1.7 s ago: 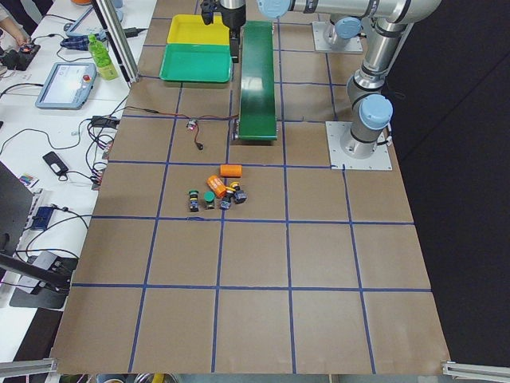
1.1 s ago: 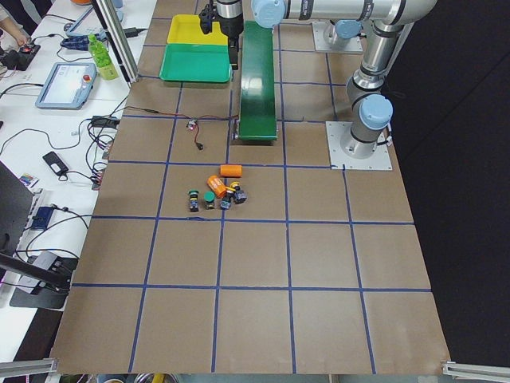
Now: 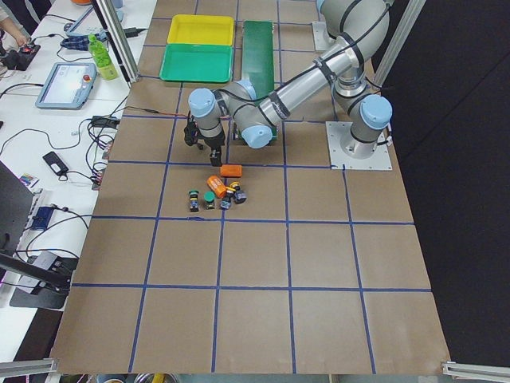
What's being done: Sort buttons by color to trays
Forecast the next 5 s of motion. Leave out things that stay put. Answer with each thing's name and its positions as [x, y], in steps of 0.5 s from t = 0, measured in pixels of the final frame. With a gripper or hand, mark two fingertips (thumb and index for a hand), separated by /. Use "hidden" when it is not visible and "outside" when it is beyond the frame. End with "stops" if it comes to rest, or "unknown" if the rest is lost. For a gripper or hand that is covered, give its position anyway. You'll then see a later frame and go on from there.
plain orange cylinder: [231, 171] [231, 171] [231, 170] [240, 149] [249, 127] [257, 109] [256, 108] [256, 107] [256, 106] [256, 103] [256, 100]
robot's left gripper: [220, 165]/[223, 146] [227, 176]/[230, 158] [233, 175]/[234, 164] [225, 146]/[230, 137] [240, 117]/[250, 112] [252, 113]/[263, 111] [249, 113]/[266, 110] [234, 112]/[255, 106] [208, 154]/[228, 142] [205, 180]/[223, 167] [207, 187]/[225, 177]

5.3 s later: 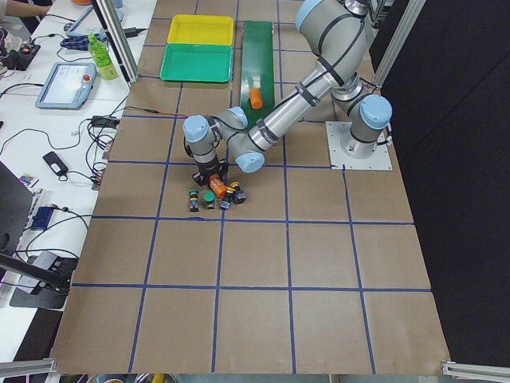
plain orange cylinder: [256, 98] hidden hidden hidden hidden hidden hidden [257, 78] [257, 76] [257, 74] [257, 72]
orange cylinder with white print: [217, 186] [234, 156] [251, 127] [261, 110] hidden hidden hidden [261, 101] [261, 98] [261, 96] [261, 93]
large-cap green push button: [210, 199] [210, 199] [210, 199] [210, 199] [210, 199] [210, 199] [210, 199] [210, 199] [210, 199] [210, 199] [220, 174]
robot's left gripper: [209, 186]/[222, 179] [216, 151]/[227, 147] [248, 110]/[259, 108] [255, 111]/[266, 110] [246, 109]/[266, 107] [231, 151]/[251, 142] [201, 188]/[221, 174] [198, 204]/[213, 187] [207, 205]/[218, 186] [211, 199]/[215, 191] [218, 161]/[221, 153]

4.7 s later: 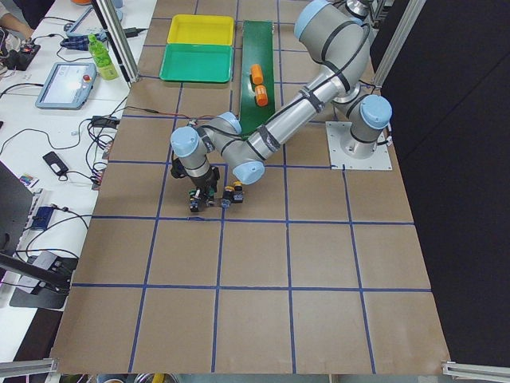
plain orange cylinder: [257, 73] [257, 71] [257, 68] hidden hidden hidden hidden hidden hidden hidden [257, 50]
orange cylinder with white print: [261, 95] [261, 92] [261, 89] [261, 87] [261, 85] [261, 82] [260, 80] [260, 78] [260, 76] hidden hidden
large-cap green push button: [210, 199] [227, 159] [244, 119] [252, 108] [255, 108] [257, 108] [258, 106] [258, 103] [259, 100] hidden hidden
robot's left gripper: [211, 193]/[215, 185] [227, 140]/[229, 132] [249, 109]/[249, 102] [255, 108]/[255, 101] [257, 107]/[258, 100] [260, 108]/[262, 102] [259, 105]/[264, 93] [258, 98]/[264, 83] [260, 89]/[261, 71] [254, 93]/[254, 75] [237, 136]/[240, 118]

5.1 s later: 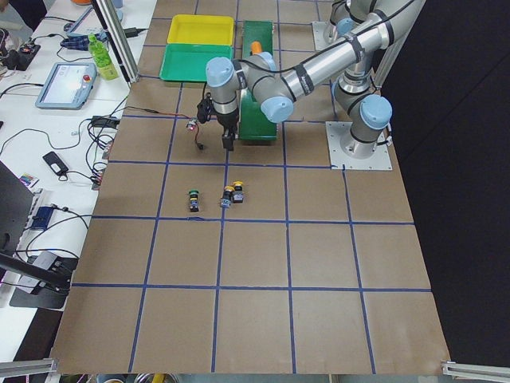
plain orange cylinder: [257, 50] [257, 48] [257, 46] [257, 44] [257, 42] [257, 40] [257, 38] [257, 36] hidden hidden [257, 30]
orange cylinder with white print: hidden hidden [258, 66] [258, 64] [258, 61] [258, 59] [258, 57] hidden hidden [258, 50] [258, 48]
large-cap green push button: hidden hidden [255, 82] [255, 79] [255, 77] [255, 75] [255, 72] [255, 70] [255, 67] [256, 65] hidden
small-cap green push button: [194, 201] [194, 201] [194, 201] [194, 201] [194, 201] [205, 176] [216, 151] [249, 111] [254, 109] [258, 107] hidden
operator's hand: outside outside [24, 17]/[20, 20] [29, 36]/[28, 41] stops
robot's left gripper: [232, 148]/[235, 129] [198, 184]/[210, 166] [185, 204]/[202, 189] [188, 207]/[204, 192] [193, 206]/[204, 195] [202, 197]/[207, 192] [217, 151]/[221, 145] [255, 113]/[256, 107] [260, 109]/[260, 103] [249, 110]/[249, 94] [224, 146]/[228, 128]
robot's right gripper: outside outside outside outside outside outside outside outside outside [266, 8]/[284, 8] [250, 27]/[268, 27]

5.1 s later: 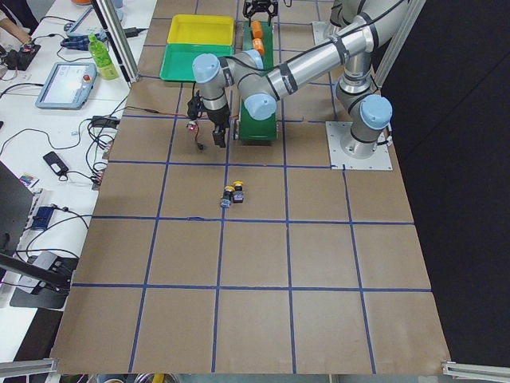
plain orange cylinder: [257, 30] hidden hidden hidden hidden hidden hidden hidden [248, 15] stops
orange cylinder with white print: [258, 47] [258, 45] [258, 44] [258, 42] [258, 39] [258, 37] [257, 35] [258, 31] [258, 27] stops
large-cap green push button: hidden hidden [255, 58] [255, 55] [255, 52] [254, 48] [249, 47] [233, 54] [217, 60] stops
small-cap green push button: hidden hidden [257, 99] [257, 96] [257, 92] [257, 90] [257, 88] hidden hidden hidden hidden
yellow push button, blue-black body: [227, 197] [227, 197] [227, 197] [227, 197] [227, 197] [226, 197] [229, 185] [241, 148] [253, 112] [255, 103] [253, 104]
robot's left gripper: [220, 158]/[225, 139] [217, 192]/[223, 173] [219, 198]/[225, 179] [221, 202]/[228, 182] [222, 205]/[229, 185] [223, 205]/[228, 186] [222, 192]/[225, 176] [234, 135]/[237, 120] [255, 112]/[255, 98] [254, 112]/[254, 97] [247, 114]/[247, 97]
robot's right gripper: [249, 31]/[267, 31] [247, 42]/[265, 41] [252, 52]/[269, 49] [251, 53]/[268, 50] [256, 55]/[266, 53] [253, 52]/[260, 52] [231, 44]/[237, 44] [213, 54]/[220, 53] [210, 49]/[226, 48] [230, 37]/[247, 33] [254, 27]/[265, 17]

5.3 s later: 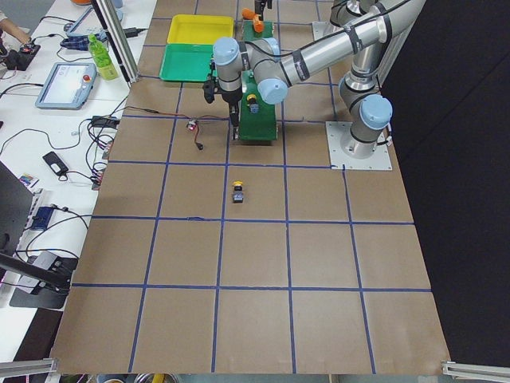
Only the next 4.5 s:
small-cap green push button: hidden hidden [257, 70] [258, 67] [258, 65] [258, 64] hidden hidden hidden [207, 37]
yellow push button, blue-black body: [253, 104] [253, 101] [253, 98] [253, 96] [253, 93] [252, 90] [252, 87] [252, 84] [253, 82] [253, 80]
yellow push button, black body: [237, 192] [237, 192] [238, 192] [238, 192] [239, 192] [240, 173] [240, 131] [244, 117] [248, 112] [253, 106]
robot's left gripper: [237, 126]/[236, 108] [231, 176]/[232, 156] [229, 196]/[231, 176] [235, 203]/[235, 183] [237, 201]/[237, 181] [239, 192]/[241, 176] [238, 143]/[238, 127] [254, 114]/[251, 100] [255, 113]/[253, 99] [248, 103]/[246, 87]
robot's right gripper: [262, 21]/[270, 10] [267, 20]/[272, 8] [265, 27]/[268, 17] [260, 44]/[263, 35] [262, 56]/[264, 46] [264, 63]/[266, 53] [265, 64]/[266, 57] [258, 58]/[259, 54] [231, 45]/[232, 42] [214, 44]/[216, 40]

